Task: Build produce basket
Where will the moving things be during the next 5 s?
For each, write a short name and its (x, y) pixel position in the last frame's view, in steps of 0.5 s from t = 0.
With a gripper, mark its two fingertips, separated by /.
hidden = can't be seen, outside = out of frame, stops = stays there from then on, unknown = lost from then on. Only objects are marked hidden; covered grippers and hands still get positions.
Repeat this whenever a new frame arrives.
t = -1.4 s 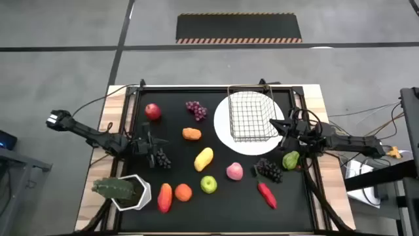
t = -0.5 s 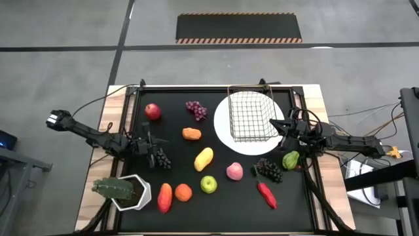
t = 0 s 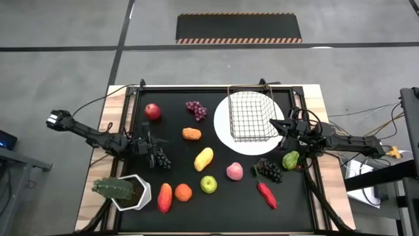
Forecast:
orange toy sweet potato: (191, 134) (191, 134) (191, 134) (191, 134) (191, 134) (191, 134) (191, 134) (191, 134) (192, 134) (193, 133) (199, 130)
left gripper: (169, 141)/(169, 142) (168, 140)/(168, 141) (166, 138)/(166, 140) (169, 136)/(169, 138) (177, 131)/(177, 133) (186, 127)/(186, 129) (190, 125)/(190, 131) (194, 125)/(194, 134) (195, 126)/(194, 138) (195, 127)/(194, 139) (199, 125)/(199, 135)
right gripper: (270, 119)/(269, 121) (269, 119)/(269, 121) (269, 118)/(269, 120) (270, 116)/(269, 118) (272, 114)/(271, 116) (274, 111)/(273, 113) (273, 112)/(272, 114) (271, 115)/(270, 117) stops

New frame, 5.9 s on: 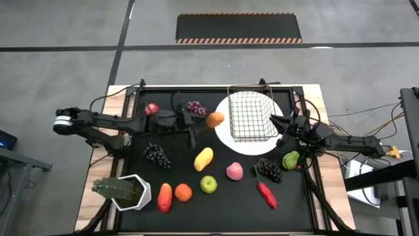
orange toy sweet potato: (215, 119) (219, 104) (221, 94) (221, 94) (221, 94) (222, 94) stops
left gripper: (212, 116)/(213, 125) (210, 114)/(213, 125) (211, 108)/(213, 121) (216, 100)/(214, 113) (220, 93)/(215, 105) (222, 91)/(216, 103) (222, 90)/(217, 101) (223, 89)/(217, 100) (218, 82)/(212, 95) (219, 84)/(213, 97) (224, 87)/(219, 98)
right gripper: (271, 115)/(269, 118) (274, 111)/(271, 118) (275, 109)/(272, 119) (274, 108)/(270, 118) (272, 108)/(268, 117) (271, 108)/(268, 117) (271, 108)/(267, 117) (271, 107)/(267, 117) (269, 106)/(265, 116) (260, 98)/(256, 106) (256, 92)/(253, 97)

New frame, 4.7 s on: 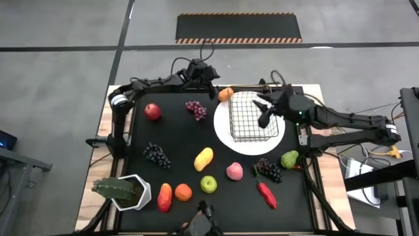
orange toy sweet potato: (225, 94) (225, 94) (226, 94) (224, 95) (223, 96) (223, 96) (223, 96) (223, 96) (220, 95) (213, 96) (213, 96)
right gripper: (256, 94)/(252, 101) (255, 91)/(253, 94) (258, 90)/(256, 92) (260, 91)/(258, 93) (261, 92)/(260, 94) (263, 93)/(262, 95) stops

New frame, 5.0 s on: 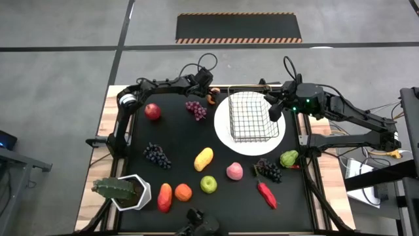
orange toy sweet potato: (213, 96) (215, 88) (218, 80) (224, 98) (231, 112) (233, 113) (235, 112) (244, 105) (245, 103) (242, 103) (242, 105)
left gripper: (217, 92)/(209, 99) (217, 85)/(212, 92) (217, 77)/(215, 86) (222, 93)/(221, 104) (228, 107)/(228, 118) (230, 108)/(230, 118) (229, 107)/(229, 118) (223, 101)/(224, 115) (221, 97)/(223, 111) stops
right gripper: (264, 94)/(263, 96) (264, 95)/(262, 99) (263, 96)/(260, 102) (253, 100)/(252, 112) (241, 102)/(242, 117) (237, 102)/(237, 115) (236, 102)/(235, 112) (246, 96)/(240, 103) (248, 95)/(240, 101) (245, 98)/(238, 104) (245, 100)/(237, 106)

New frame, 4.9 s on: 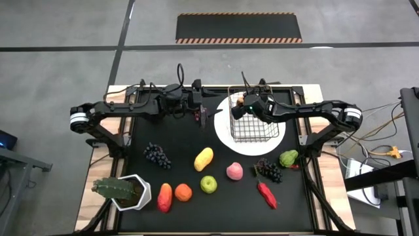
purple grape bunch: (197, 110) (197, 110) (197, 110) (197, 110) (197, 110) (198, 111) (198, 112) (203, 104) (219, 100) (236, 100) (251, 99)
left gripper: (221, 95)/(223, 109) (221, 95)/(223, 109) (205, 102)/(208, 115) (198, 105)/(201, 118) (197, 106)/(200, 118) (198, 108)/(199, 117) (197, 110)/(199, 117) (201, 102)/(202, 109) (217, 98)/(218, 103) (234, 97)/(235, 102) (249, 96)/(250, 101)
right gripper: (245, 100)/(237, 106) (247, 99)/(238, 106) (247, 104)/(242, 112) (246, 108)/(242, 117) (244, 109)/(240, 119) (244, 109)/(240, 119) (244, 109)/(240, 119) (246, 111)/(242, 120) (257, 111)/(254, 122) (263, 111)/(261, 123) (268, 112)/(266, 124)

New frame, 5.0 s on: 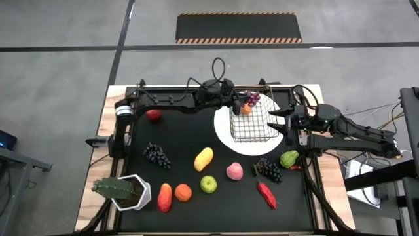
purple grape bunch: (251, 99) (251, 97) (248, 97) (248, 101) (249, 110) stops
left gripper: (249, 96)/(250, 101) (249, 94)/(250, 100) (247, 93)/(248, 100) (247, 93)/(248, 101) (250, 91)/(252, 101) (250, 97)/(252, 103) (229, 124)/(227, 134) (214, 144)/(207, 155) (208, 149)/(205, 163) (202, 152)/(208, 165) (200, 154)/(206, 165)
right gripper: (268, 112)/(266, 124) (276, 111)/(276, 123) (275, 112)/(275, 124) (275, 113)/(274, 124) (275, 113)/(274, 124) (274, 113)/(274, 124) (270, 114)/(270, 125) stops

